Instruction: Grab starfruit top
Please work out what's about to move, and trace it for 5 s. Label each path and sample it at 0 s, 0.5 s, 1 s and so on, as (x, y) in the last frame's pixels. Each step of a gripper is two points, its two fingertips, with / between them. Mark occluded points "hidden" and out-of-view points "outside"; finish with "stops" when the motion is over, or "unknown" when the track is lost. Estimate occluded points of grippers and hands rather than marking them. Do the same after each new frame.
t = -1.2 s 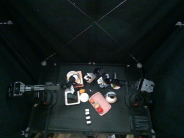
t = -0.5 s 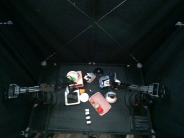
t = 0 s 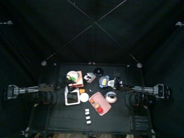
slotted metal spatula: (114, 84) (116, 83) stops
robot's right gripper: (108, 82)/(112, 81) (112, 81)/(117, 80) (111, 82)/(117, 81) (111, 83)/(117, 82) (111, 83)/(117, 82) (111, 82)/(115, 81) (111, 82)/(115, 81) (111, 83)/(117, 82) (110, 84)/(115, 82) (110, 83)/(115, 82) (110, 82)/(115, 81)

